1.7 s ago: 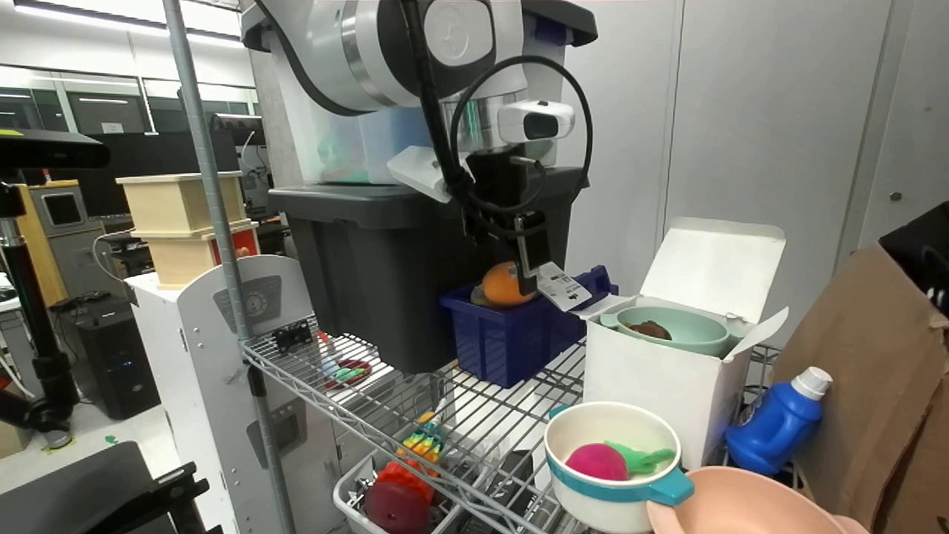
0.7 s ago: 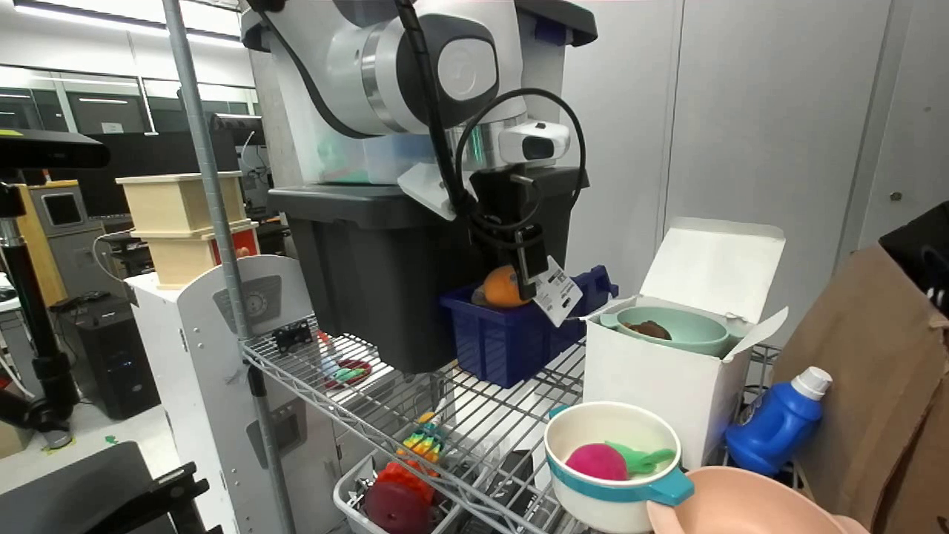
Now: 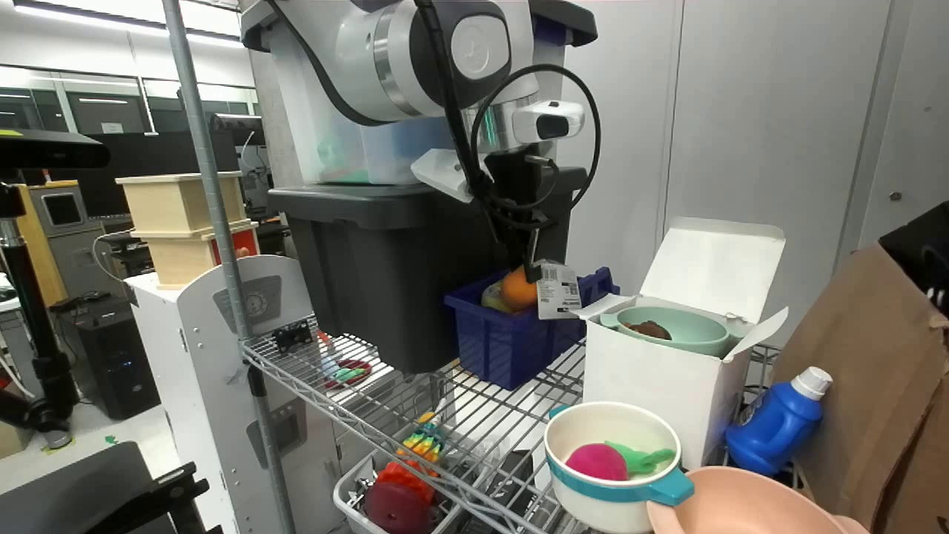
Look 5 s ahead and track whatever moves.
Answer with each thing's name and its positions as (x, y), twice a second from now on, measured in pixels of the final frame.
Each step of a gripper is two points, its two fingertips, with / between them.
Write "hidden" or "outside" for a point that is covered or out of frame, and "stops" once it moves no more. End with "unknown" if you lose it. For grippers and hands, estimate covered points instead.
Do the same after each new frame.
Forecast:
gripper: (534, 279)/(520, 270) (546, 240)/(545, 240) (555, 224)/(545, 219) (557, 252)/(524, 236) (550, 280)/(511, 258) (543, 293)/(505, 271) (537, 278)/(501, 257) (535, 272)/(501, 250) (541, 278)/(507, 256) (547, 291)/(522, 274) (546, 281)/(539, 276)

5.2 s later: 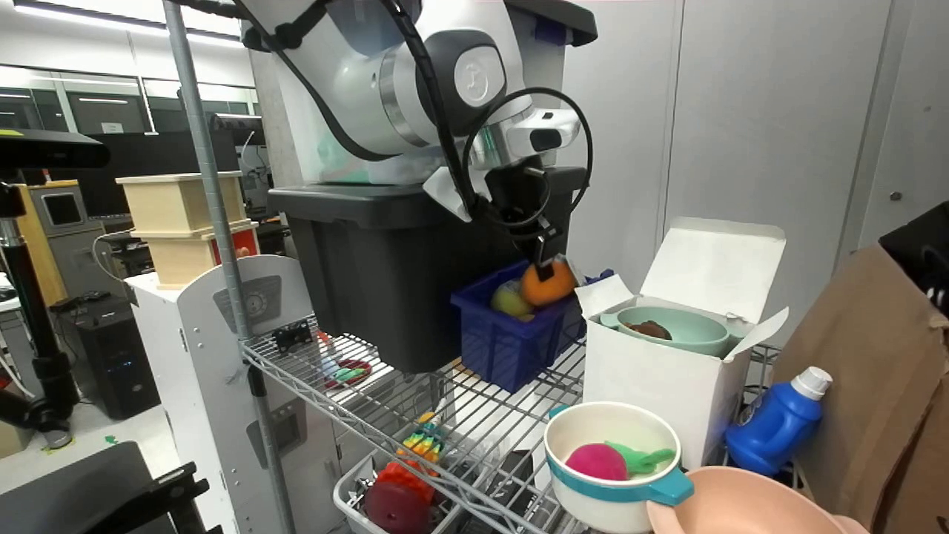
mesh bag of colored balls: (540, 292) (540, 248) (557, 220) (569, 197) (515, 224) (458, 272) (450, 290) (468, 287) (486, 285) (496, 289) (492, 317)
gripper: (546, 276)/(541, 273) (545, 231)/(542, 229) (558, 191)/(554, 189) (580, 164)/(573, 164) (526, 178)/(519, 179) (450, 244)/(444, 244) (452, 272)/(447, 272) (465, 264)/(459, 263) (491, 254)/(484, 254) (504, 255)/(498, 255) (500, 283)/(493, 282)

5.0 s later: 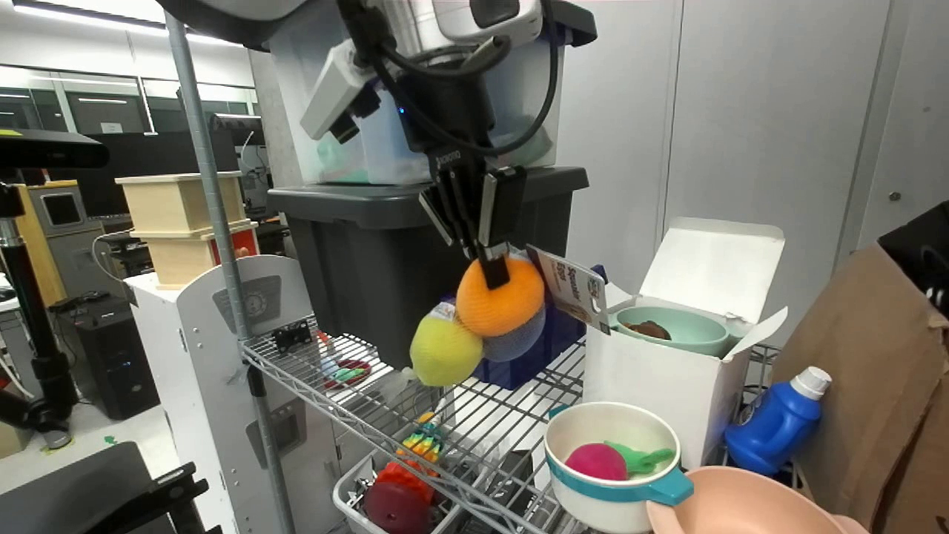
mesh bag of colored balls: (492, 317) (480, 338) (467, 350) (461, 362) (476, 368) (492, 367) (504, 372) (513, 378) (532, 389) stops
gripper: (500, 283)/(493, 282) (488, 308)/(481, 307) (464, 313)/(458, 312) (463, 336)/(458, 334) (477, 346)/(473, 345) (495, 340)/(490, 338) (512, 339)/(507, 337) (516, 351)/(511, 349) (528, 351)/(504, 341) (544, 336)/(506, 323) (600, 346)/(553, 331)

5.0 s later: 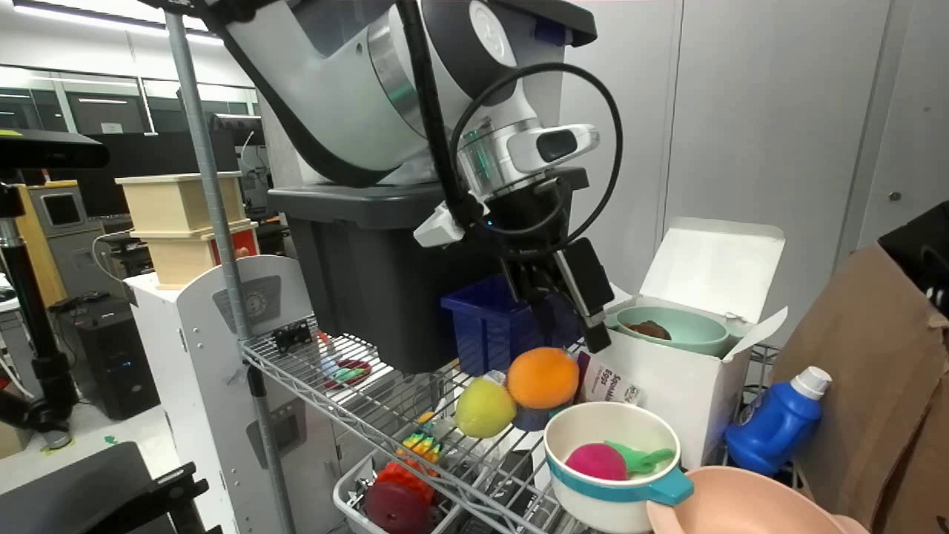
gripper: (600, 346)/(553, 331) (677, 373)/(615, 352) (742, 408)/(663, 379) (723, 405)/(648, 379) (682, 412)/(612, 387) (623, 415)/(564, 392) (629, 411)/(570, 389) (641, 443)/(579, 415) (650, 467)/(587, 436) (650, 471)/(588, 441) (649, 459)/(589, 432)

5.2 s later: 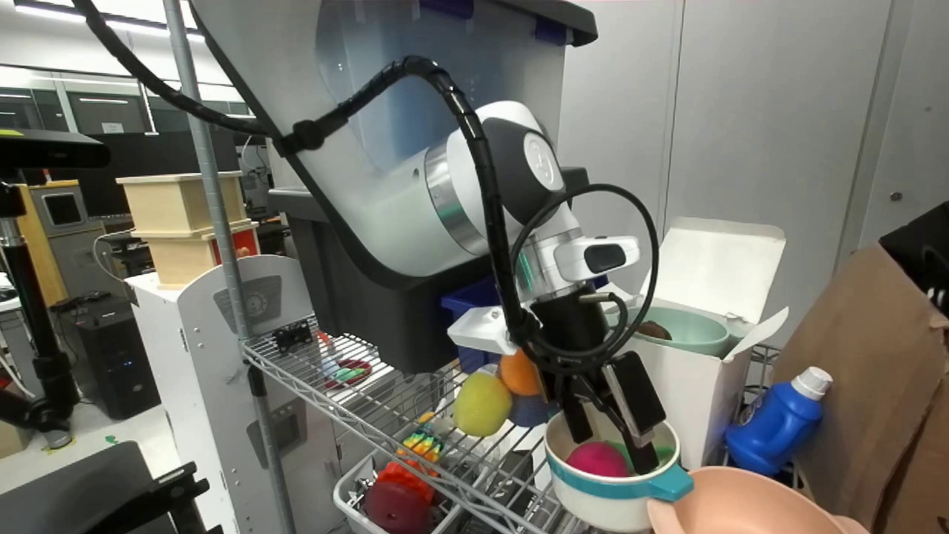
pink plush radish with green leaves: (612, 461) (618, 462) (624, 464) (632, 469) (640, 445) (681, 439) (733, 443) (785, 446) (804, 487) (750, 528) (750, 528)
white pot with teal band: (614, 466) (619, 465) (624, 465) (634, 471) (642, 469) stops
gripper: (646, 465)/(586, 438) (649, 467)/(589, 441) (637, 468)/(598, 450) (622, 463)/(614, 460) (628, 441)/(625, 440) (656, 372)/(651, 371) (705, 364)/(700, 363) (771, 423)/(764, 420) (799, 469)/(775, 459) (831, 437)/(744, 409) (806, 328)/(699, 318)

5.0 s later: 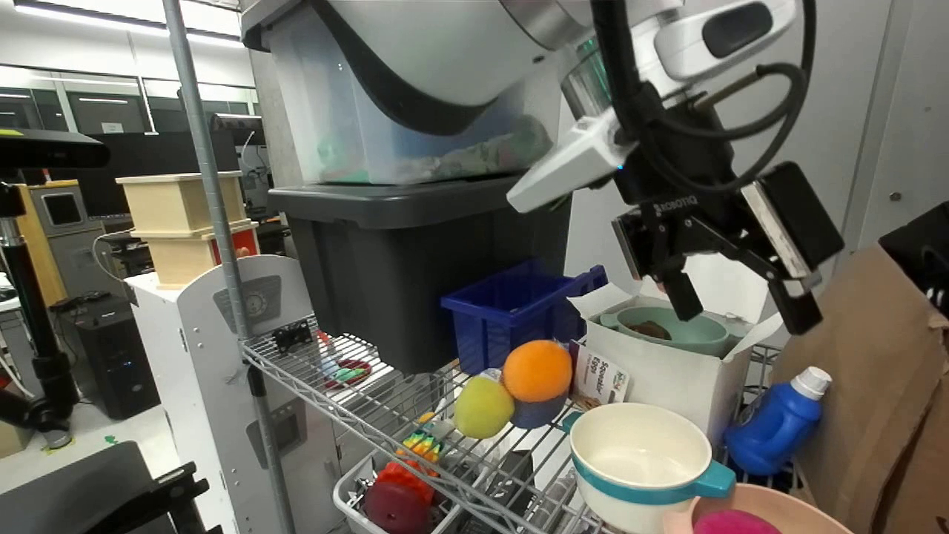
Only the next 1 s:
gripper: (806, 328)/(699, 318) (700, 208)/(601, 224) (447, 184)/(380, 207)

